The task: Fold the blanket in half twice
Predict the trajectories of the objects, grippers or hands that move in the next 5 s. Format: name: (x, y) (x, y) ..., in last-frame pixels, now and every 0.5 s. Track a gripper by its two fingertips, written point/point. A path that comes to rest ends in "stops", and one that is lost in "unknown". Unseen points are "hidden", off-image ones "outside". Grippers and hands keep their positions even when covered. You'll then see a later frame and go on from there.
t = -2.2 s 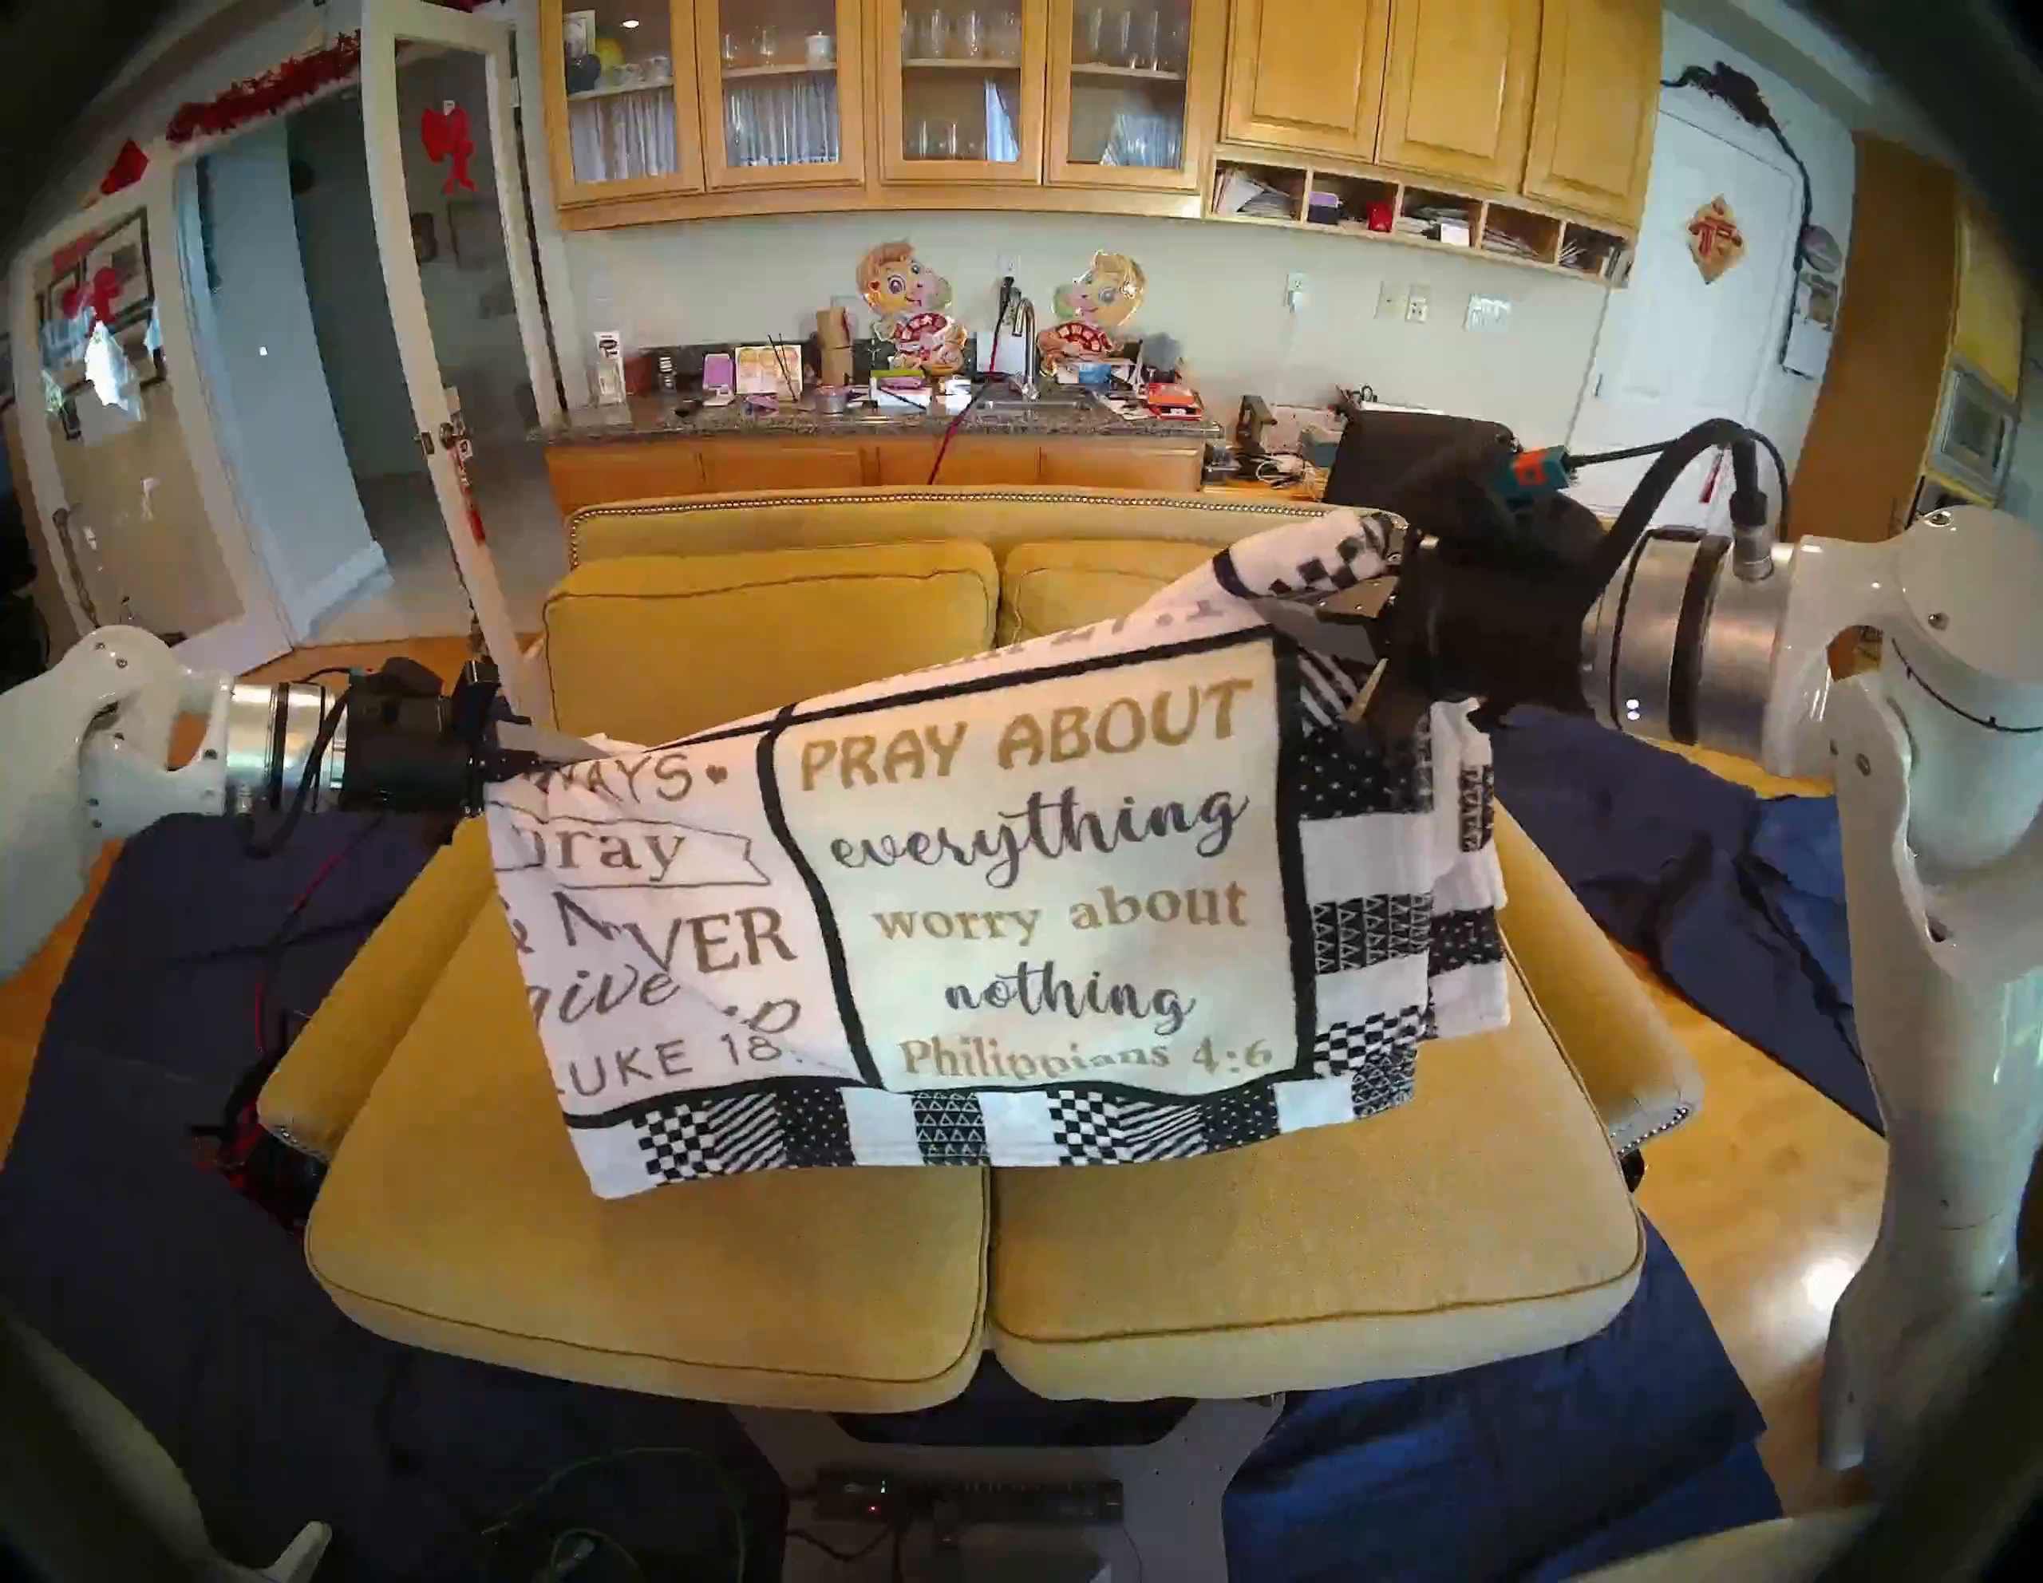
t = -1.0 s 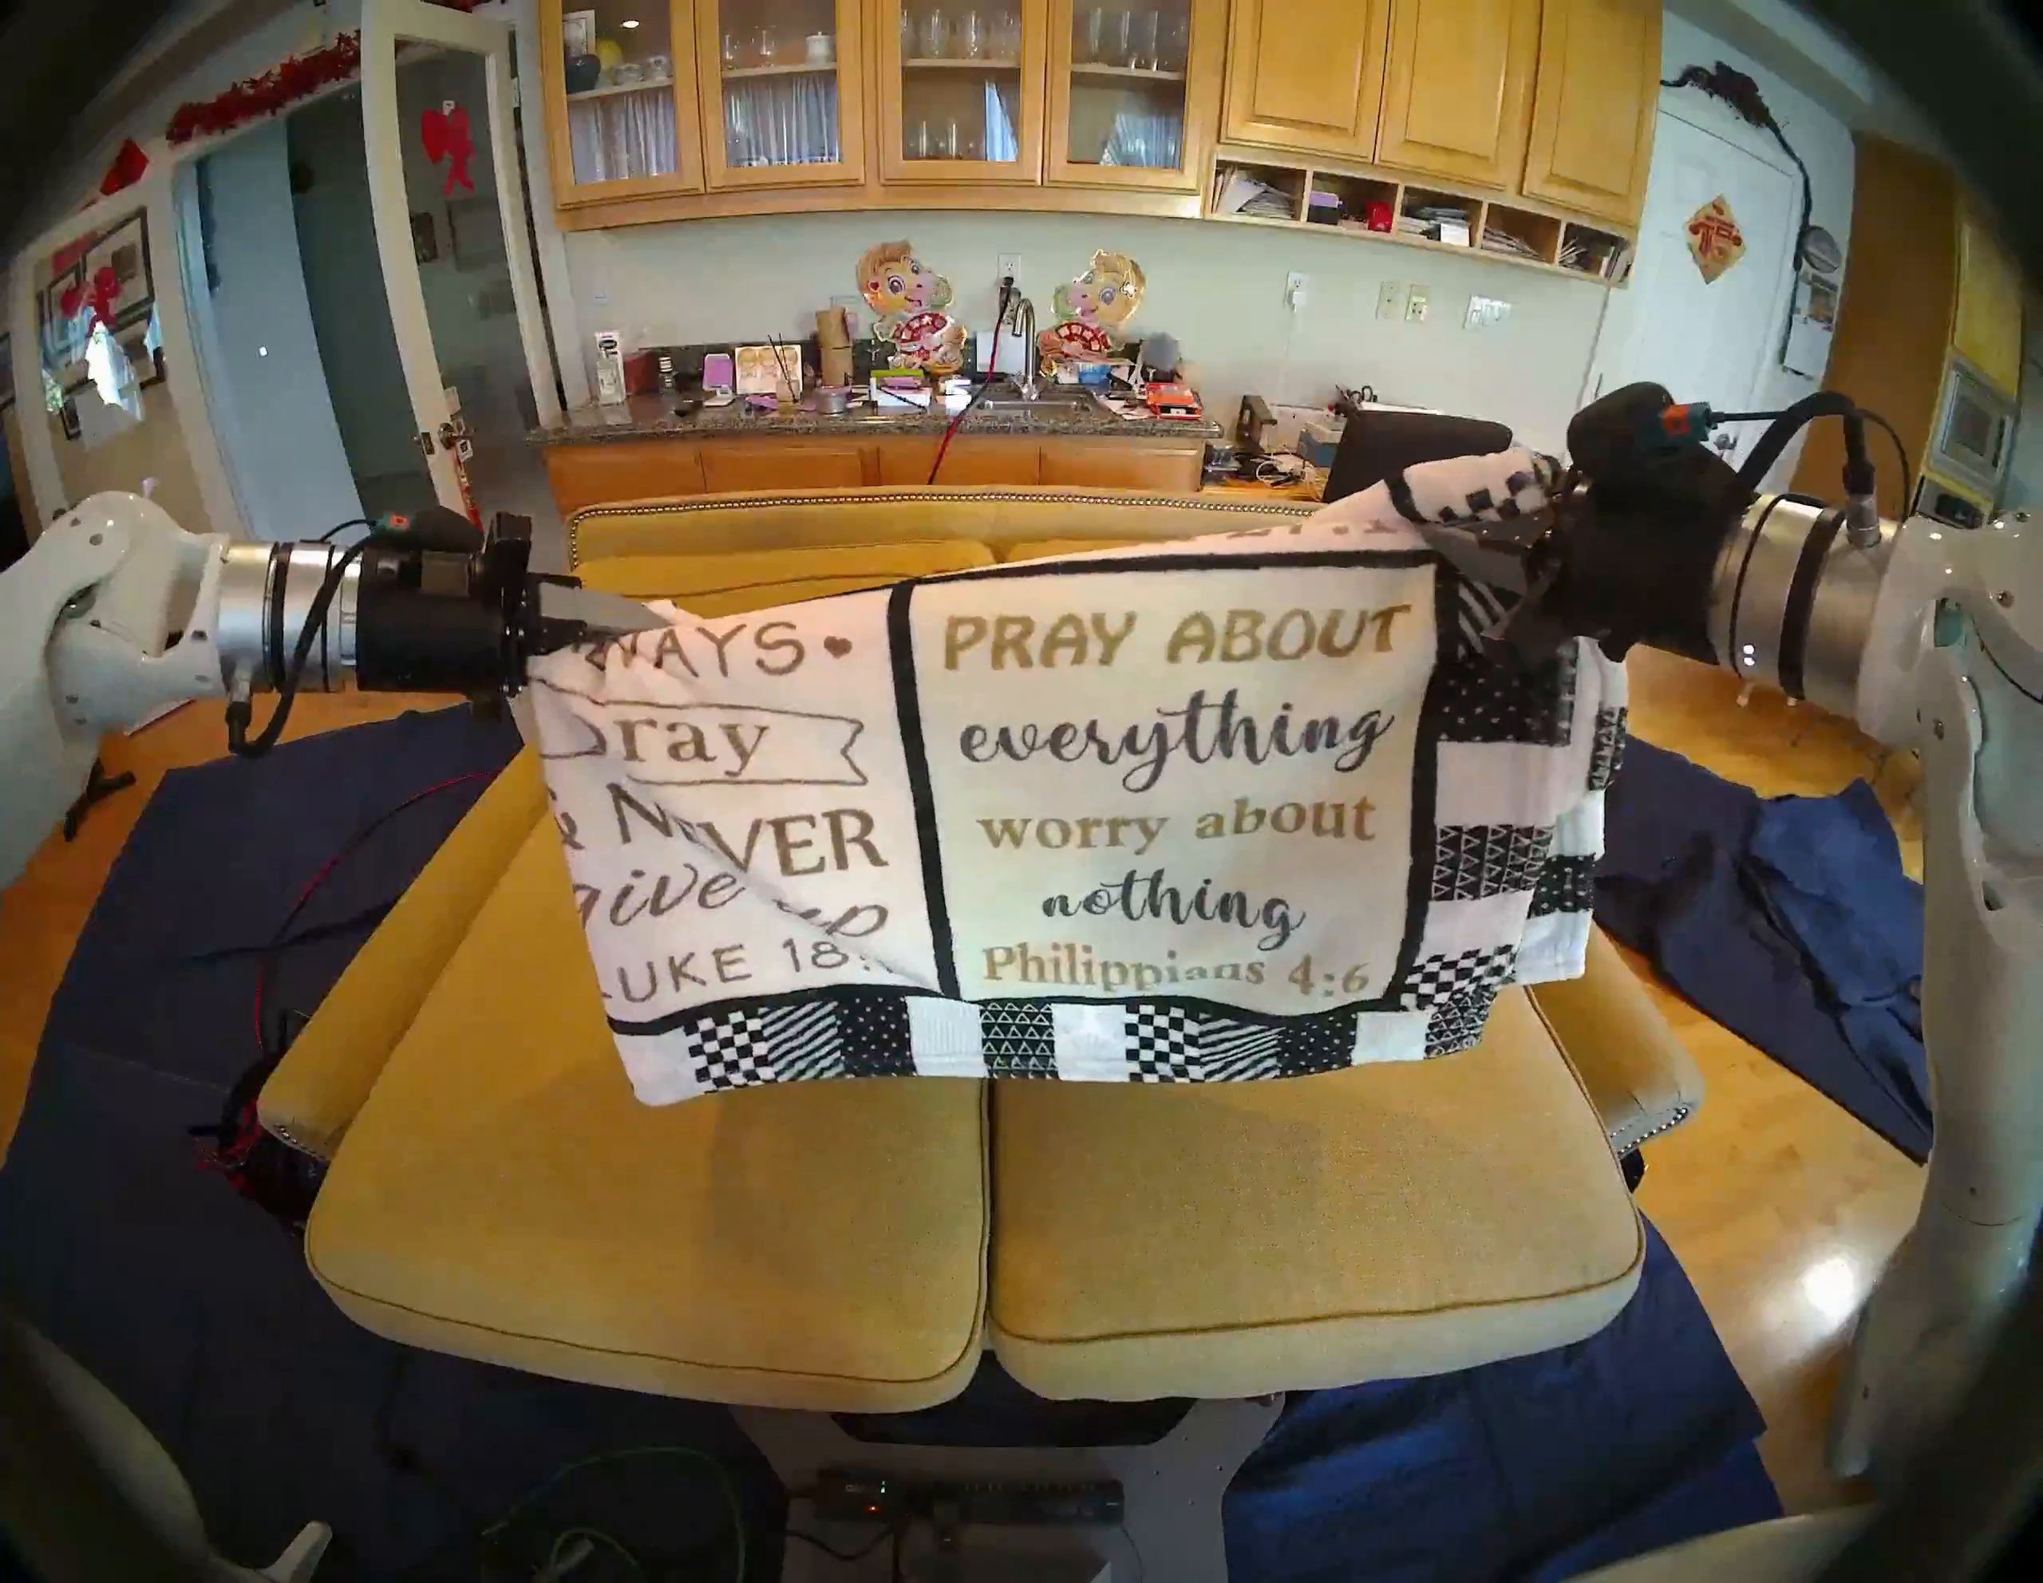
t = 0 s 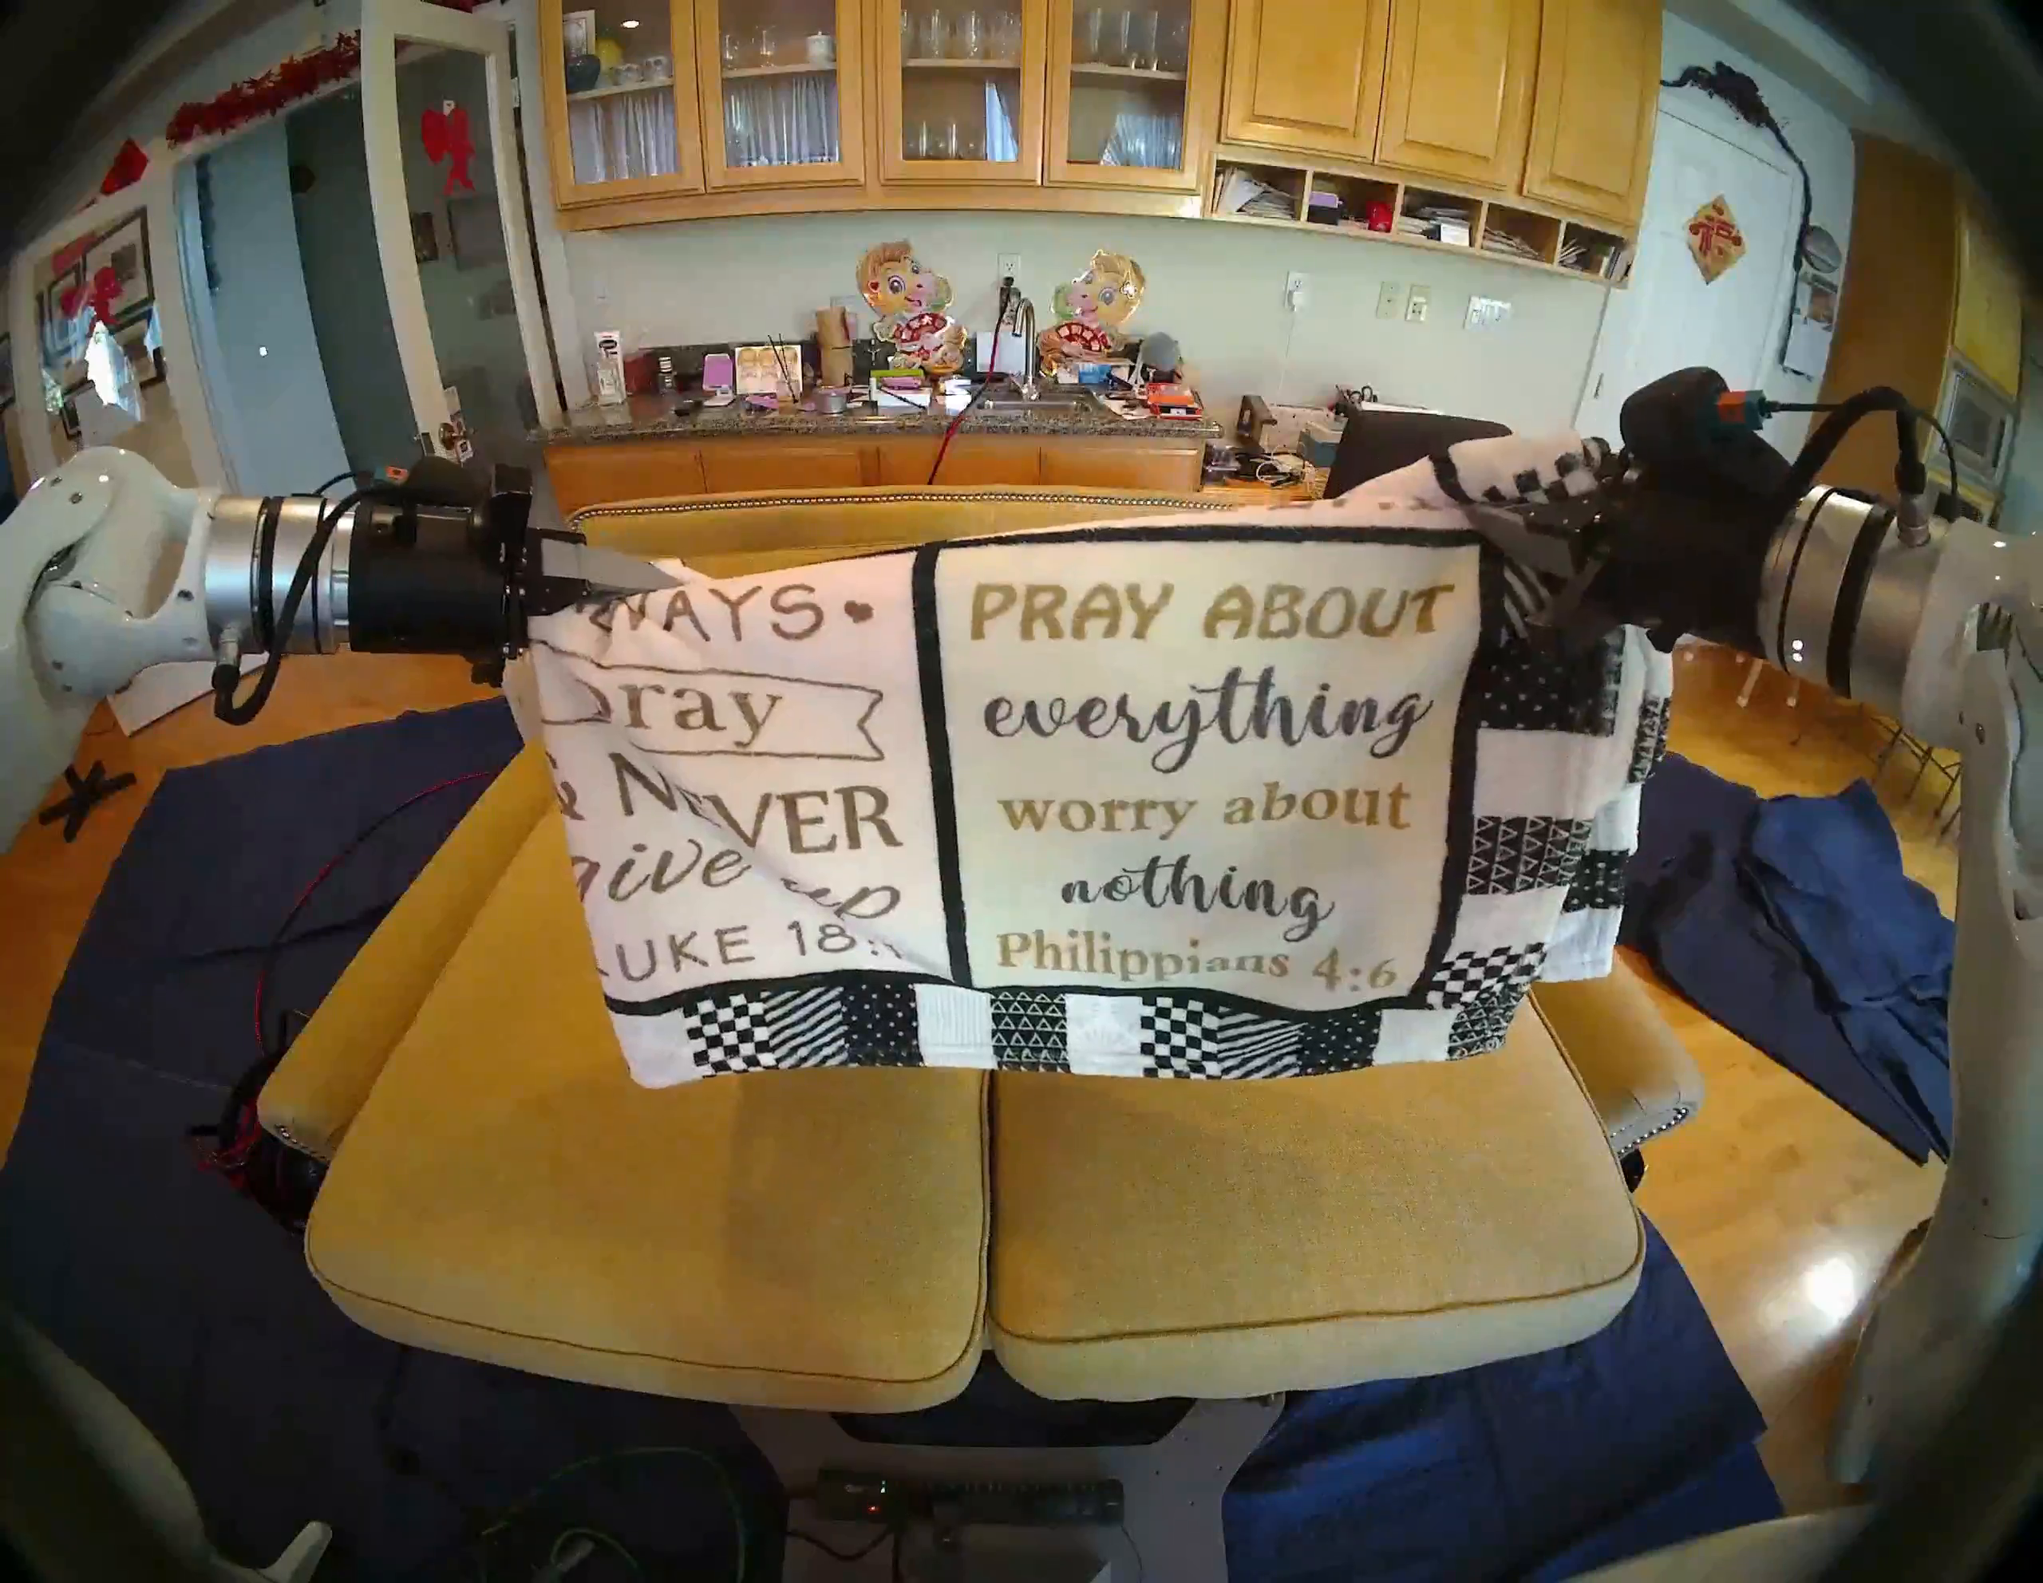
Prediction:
black and white printed blanket: (1101, 785) (1108, 841) (1115, 897) (1118, 938) (1108, 921) (1095, 904) stops
robot's left gripper: (612, 597)/(614, 589) (629, 689)/(631, 682) (654, 742)/(656, 735) (694, 792)/(696, 786) (670, 737)/(673, 730) (657, 717)/(660, 710) (657, 732)/(660, 726) (665, 744)/(667, 739) (711, 770)/(713, 766) (730, 764)/(732, 760) (727, 755)/(729, 751)
robot's right gripper: (1551, 507)/(1539, 519) (1524, 612)/(1513, 622) (1534, 684)/(1524, 691) (1540, 708)/(1530, 715) (1539, 693)/(1528, 700) (1537, 683)/(1527, 690) (1520, 684)/(1510, 690) (1489, 687)/(1479, 692) (1487, 671)/(1476, 675) (1473, 665)/(1463, 669) (1448, 667)/(1438, 670)

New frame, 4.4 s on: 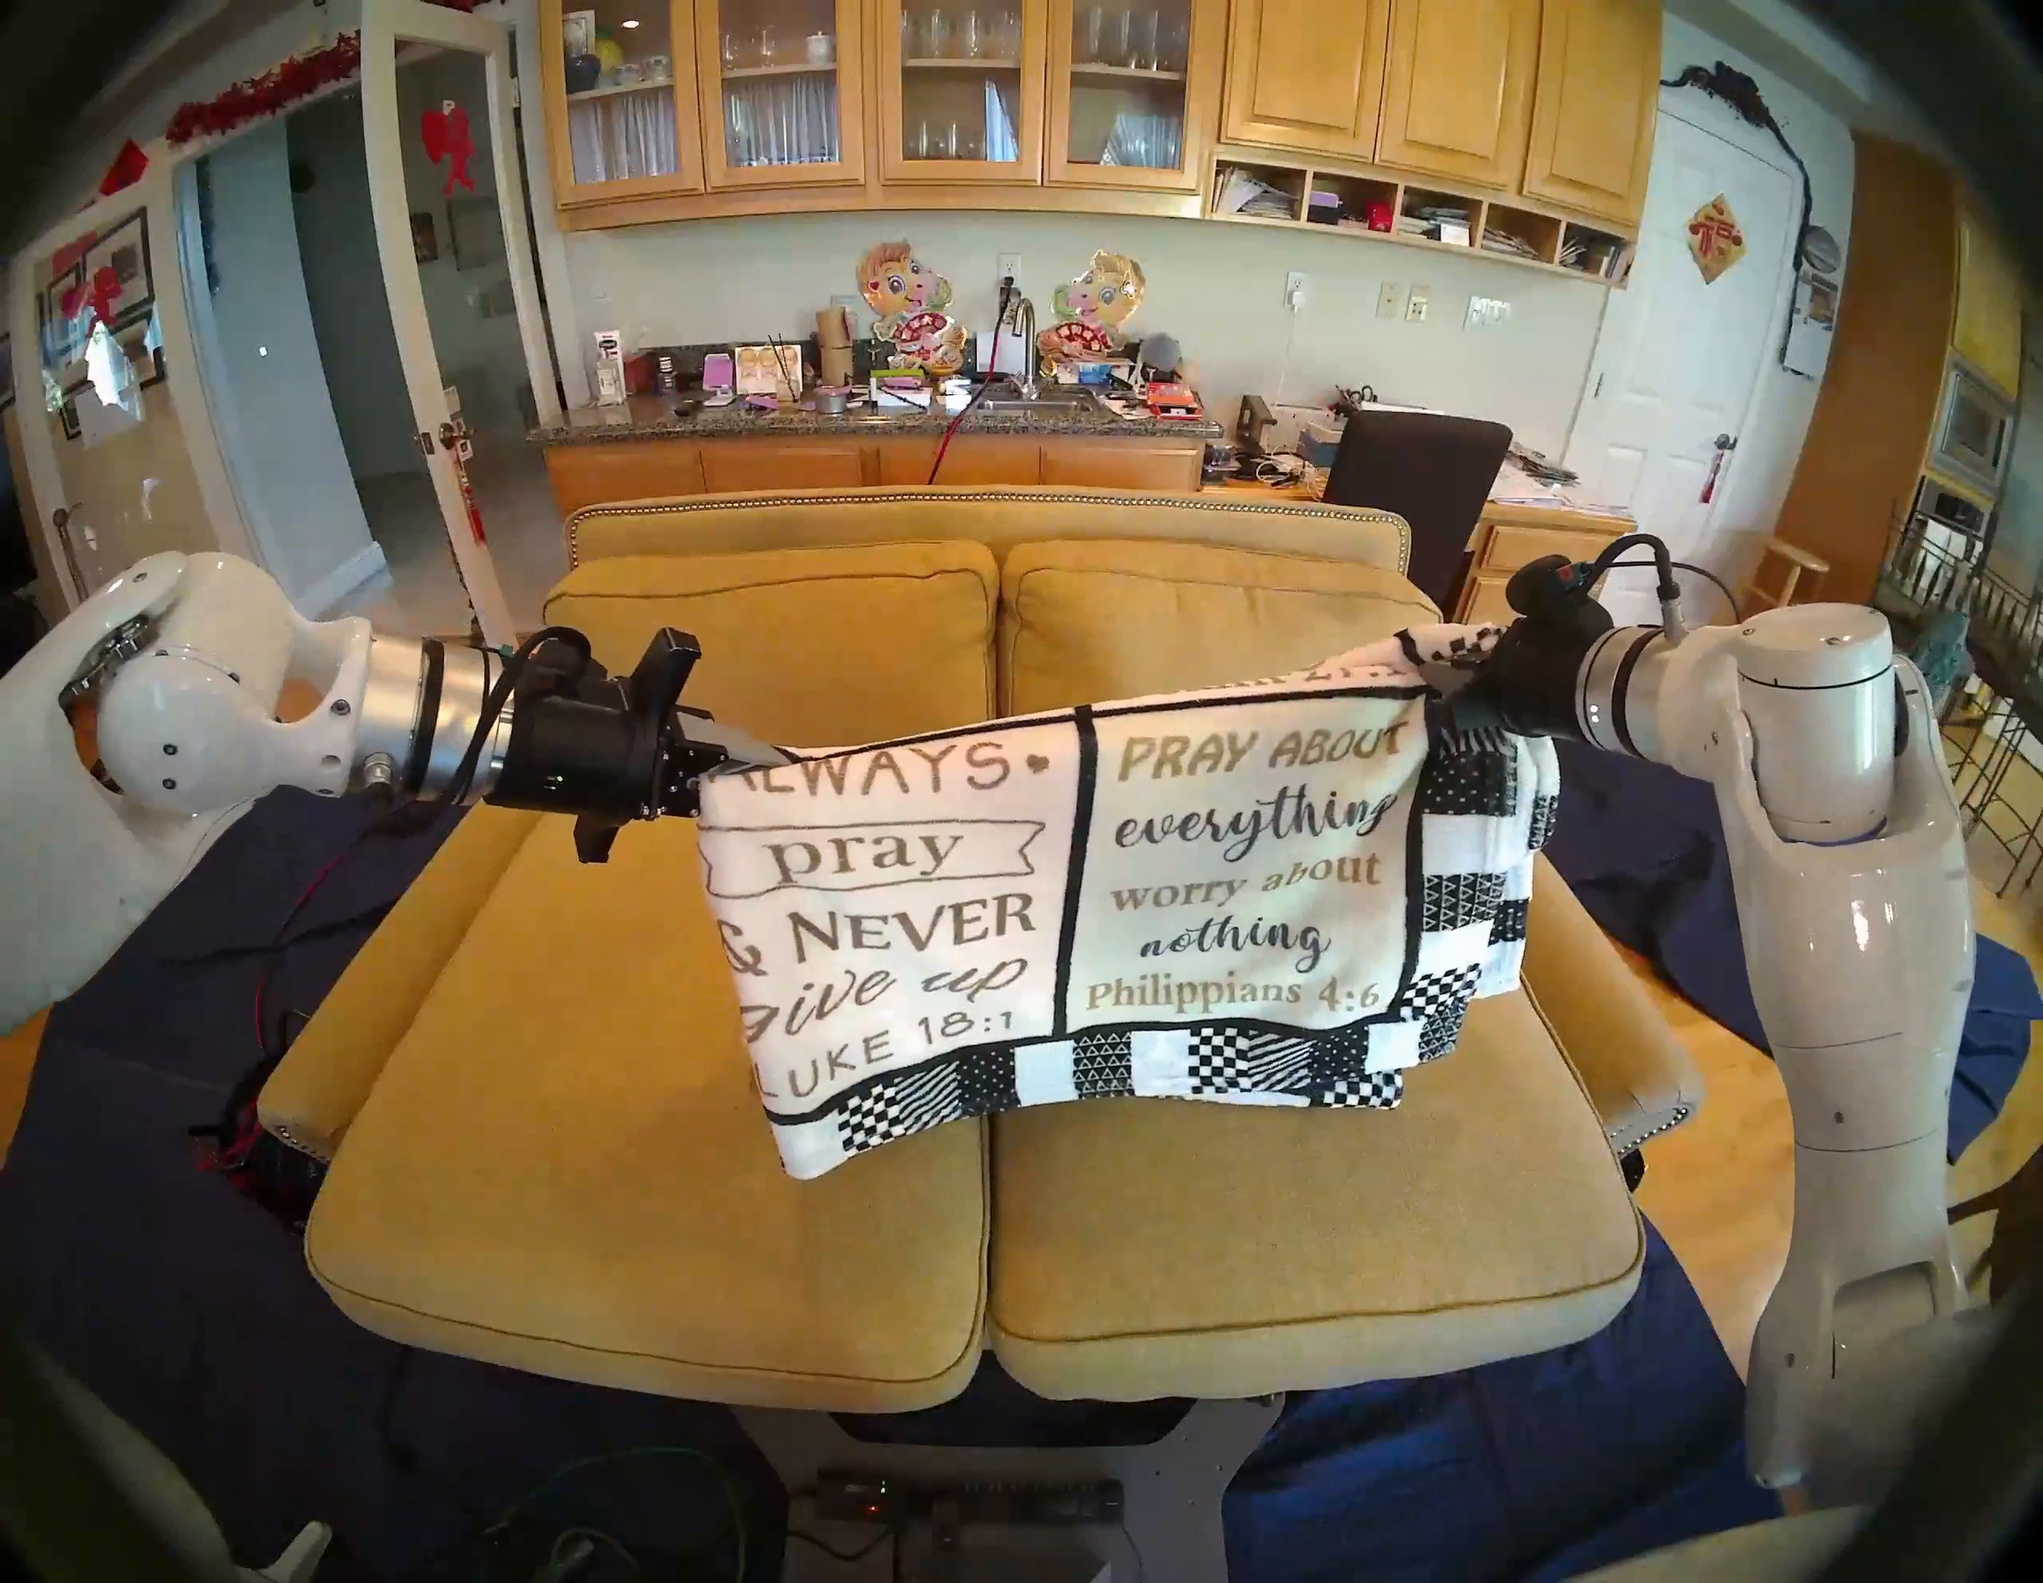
robot's left gripper: (730, 767)/(731, 763) (728, 754)/(730, 750) (718, 755)/(719, 751) (717, 734)/(718, 730) (726, 720)/(727, 716) (751, 716)/(752, 712) (799, 729)/(799, 726) (832, 743)/(832, 740) (850, 746)/(850, 743) (860, 754)/(860, 751) (846, 768)/(848, 741)
robot's right gripper: (1477, 667)/(1467, 671) (1455, 664)/(1445, 667) (1423, 676)/(1413, 679) (1407, 671)/(1397, 675) (1401, 656)/(1391, 660) (1400, 665)/(1390, 668) (1413, 711)/(1404, 714) (1418, 744)/(1409, 746) (1415, 754)/(1406, 755) (1405, 761)/(1396, 762) (1448, 743)/(1396, 751)

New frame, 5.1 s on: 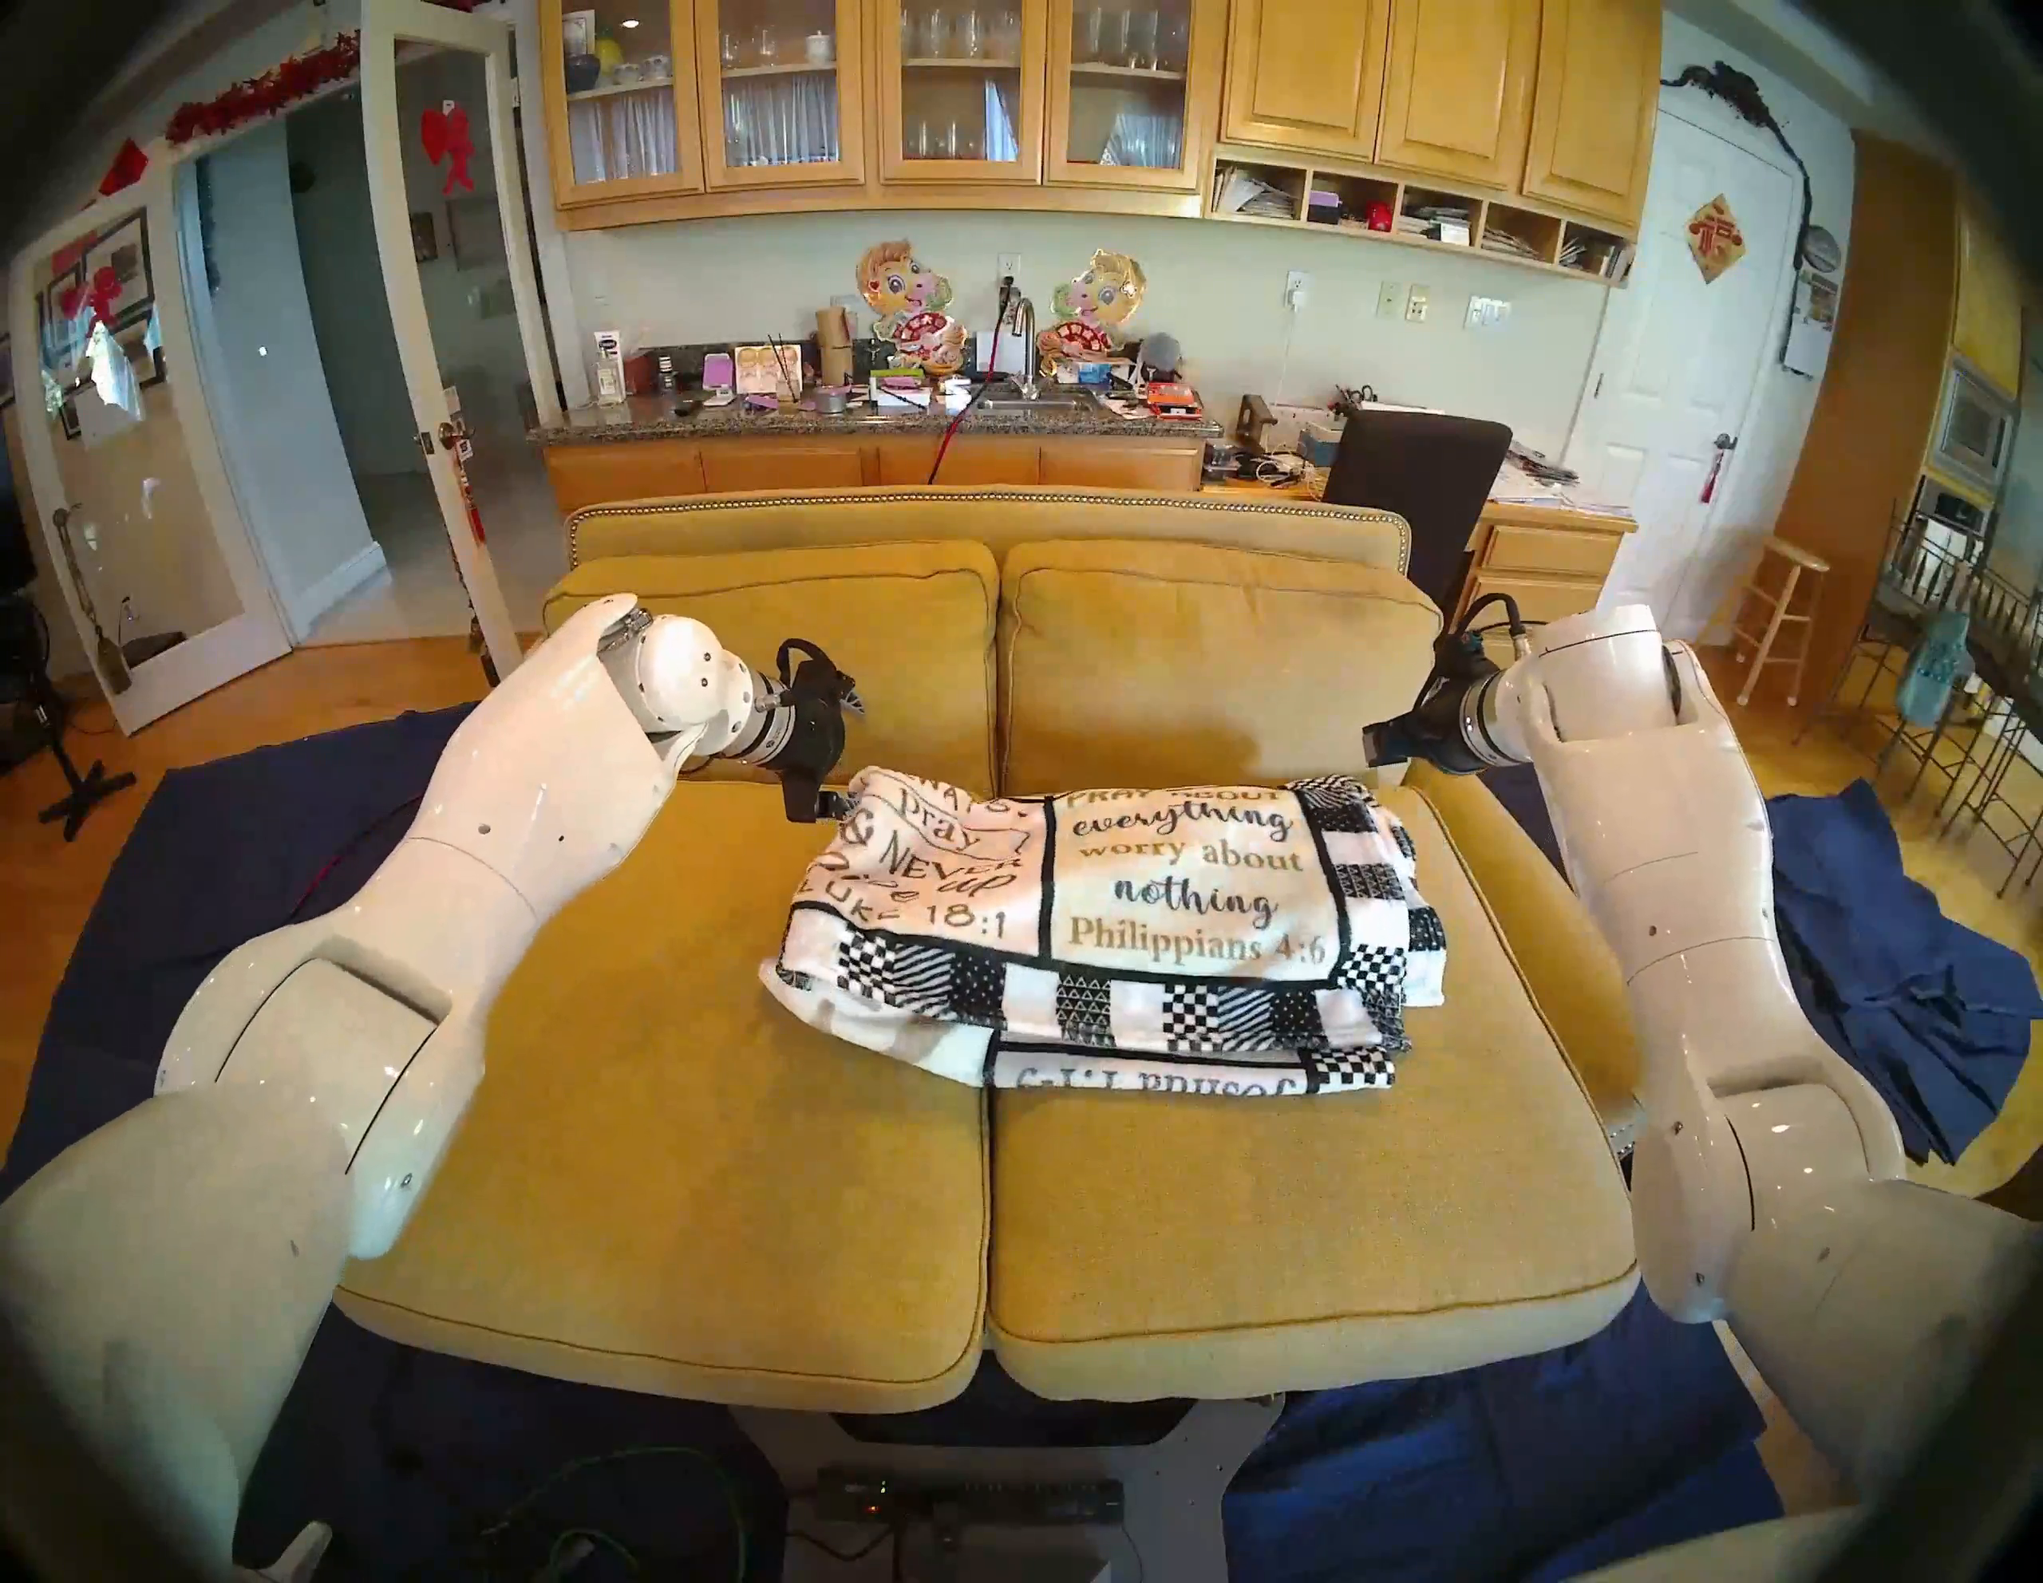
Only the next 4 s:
robot's left gripper: (841, 786)/(846, 718) (829, 754)/(835, 676) (779, 668)/(787, 586) (720, 611)/(728, 525) (674, 624)/(688, 536) (653, 631)/(670, 542) (660, 630)/(680, 538) (684, 606)/(700, 510) (694, 613)/(715, 518)
robot's right gripper: (1467, 734)/(1391, 745) (1472, 681)/(1392, 694) (1493, 584)/(1407, 597) (1523, 517)/(1431, 531) (1527, 526)/(1431, 541) (1500, 591)/(1404, 609) (1499, 634)/(1401, 653) (1535, 659)/(1431, 677) (1578, 685)/(1467, 700)

